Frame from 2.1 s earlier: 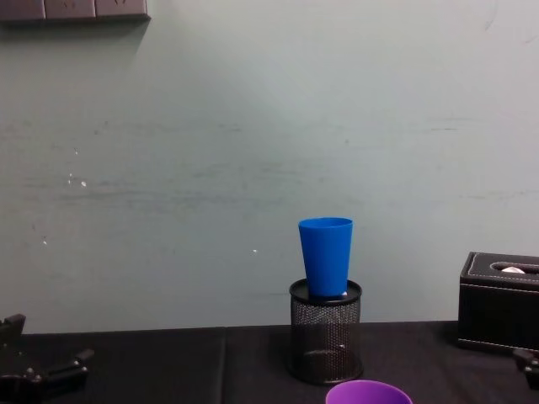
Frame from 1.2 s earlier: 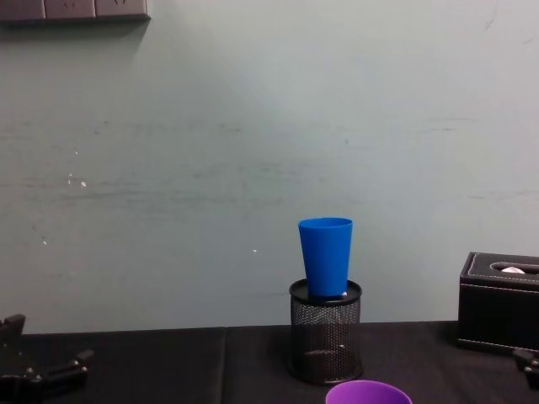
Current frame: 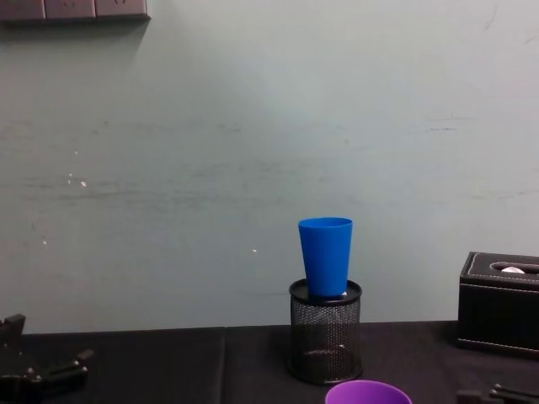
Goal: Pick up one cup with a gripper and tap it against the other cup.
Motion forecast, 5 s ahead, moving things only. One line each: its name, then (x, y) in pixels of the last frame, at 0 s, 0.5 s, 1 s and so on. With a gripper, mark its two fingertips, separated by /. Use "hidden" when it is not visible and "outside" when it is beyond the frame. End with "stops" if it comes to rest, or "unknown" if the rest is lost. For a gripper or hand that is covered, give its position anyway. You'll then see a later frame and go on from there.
purple plastic cup: (366, 402) (366, 402) (366, 402) (366, 402) (365, 402) (363, 402) (363, 402) (363, 402) (363, 402) (359, 370) (355, 336)
robot's right gripper: outside outside outside/(376, 402) outside/(368, 402) outside outside outside outside outside outside/(366, 390) (336, 345)/(353, 316)

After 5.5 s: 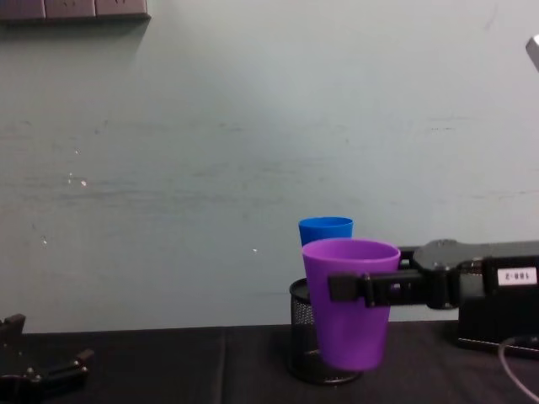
purple plastic cup: (351, 302) (353, 287) (353, 285) (353, 286) (353, 286) (353, 286) (353, 286) (351, 263) (343, 253) (333, 251) (333, 249)
robot's right gripper: (330, 288)/(347, 266) (332, 268)/(350, 248) (332, 270)/(350, 250) (332, 271)/(350, 251) (332, 271)/(350, 251) (332, 271)/(350, 251) (332, 271)/(350, 251) (332, 246)/(349, 229) (321, 236)/(346, 228) (311, 235)/(340, 226) (310, 235)/(341, 225)

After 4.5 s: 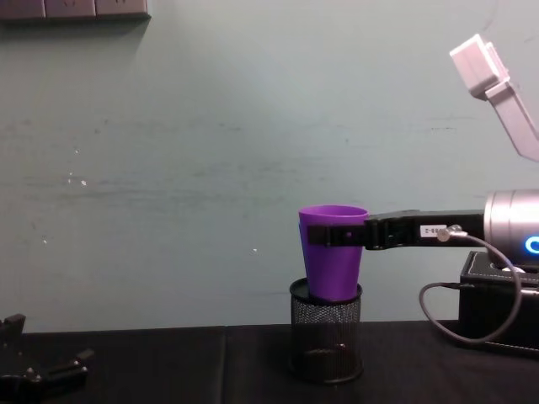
purple plastic cup: (333, 251) (333, 249) (335, 253) (331, 245) (330, 243) (330, 243) (330, 243) (330, 243) (330, 246) (330, 251) (336, 262)
robot's right gripper: (311, 235)/(340, 226) (310, 235)/(341, 225) (312, 241)/(344, 232) (309, 230)/(341, 223) (307, 228)/(339, 220) (307, 228)/(339, 221) (307, 228)/(339, 221) (307, 228)/(339, 221) (307, 228)/(339, 221) (307, 231)/(339, 224) (317, 248)/(345, 238)

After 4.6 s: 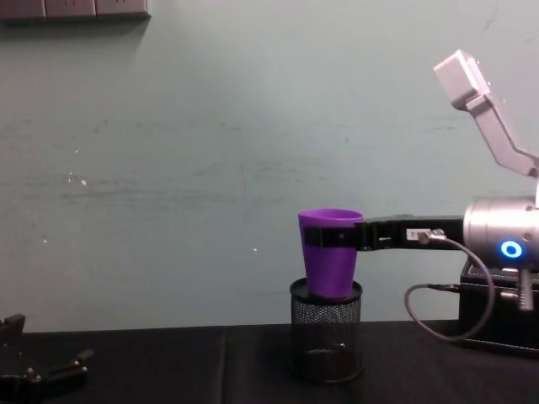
purple plastic cup: (330, 252) (337, 264) (344, 277) (350, 290) (351, 288) (351, 287) (351, 287) (351, 287) (351, 288) (350, 308) (354, 379)
robot's right gripper: (308, 235)/(339, 228) (320, 249)/(348, 238) (322, 261)/(348, 247) (327, 273)/(354, 258) (327, 271)/(354, 256) (327, 271)/(355, 256) (327, 271)/(354, 256) (327, 271)/(355, 256) (327, 271)/(354, 256) (324, 282)/(351, 264) (332, 372)/(355, 339)

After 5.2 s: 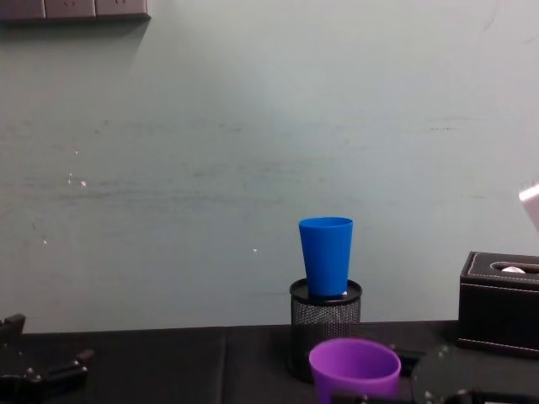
robot's right gripper: (332, 399)/(354, 363) outside/(353, 392) outside/(352, 398) outside/(353, 399) outside/(353, 399) outside/(353, 399) outside/(357, 395) outside/(361, 359) (366, 316)/(412, 287) (413, 343)/(467, 317) (411, 353)/(464, 324)

